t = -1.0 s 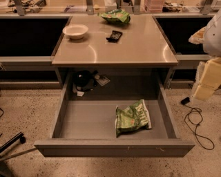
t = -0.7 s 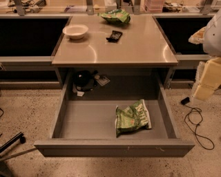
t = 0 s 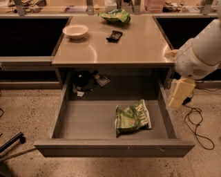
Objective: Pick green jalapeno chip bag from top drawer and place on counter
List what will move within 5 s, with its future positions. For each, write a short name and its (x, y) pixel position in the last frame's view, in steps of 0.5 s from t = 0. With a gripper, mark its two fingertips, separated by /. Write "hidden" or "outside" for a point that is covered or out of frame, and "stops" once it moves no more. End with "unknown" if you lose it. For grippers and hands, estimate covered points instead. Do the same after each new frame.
green jalapeno chip bag: (132, 118) (132, 118) (132, 118) (132, 118) (132, 118) (132, 118) (132, 118) (131, 120) (132, 120) (130, 103) (124, 83)
robot gripper: (165, 55)/(170, 109) (145, 69)/(150, 114) (137, 75)/(142, 116) (135, 82)/(139, 122) (132, 90)/(135, 128) (129, 95)/(133, 133) (127, 100)/(131, 136) (126, 107)/(128, 131) (126, 111)/(126, 126) (125, 95)/(124, 107) (119, 74)/(118, 87)

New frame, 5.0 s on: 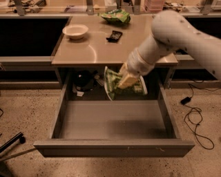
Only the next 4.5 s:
green jalapeno chip bag: (124, 83) (124, 74) (123, 67) (120, 49) (118, 31) (118, 22) (122, 33) (127, 44) (131, 48) (131, 48)
robot gripper: (119, 74)/(118, 87) (119, 65)/(118, 78) (117, 58)/(117, 71) (114, 42)/(114, 53) (111, 26)/(111, 35) (111, 19)/(110, 27) (117, 30)/(116, 37) (122, 40)/(121, 48) (126, 44)/(124, 52) (126, 44)/(124, 52)

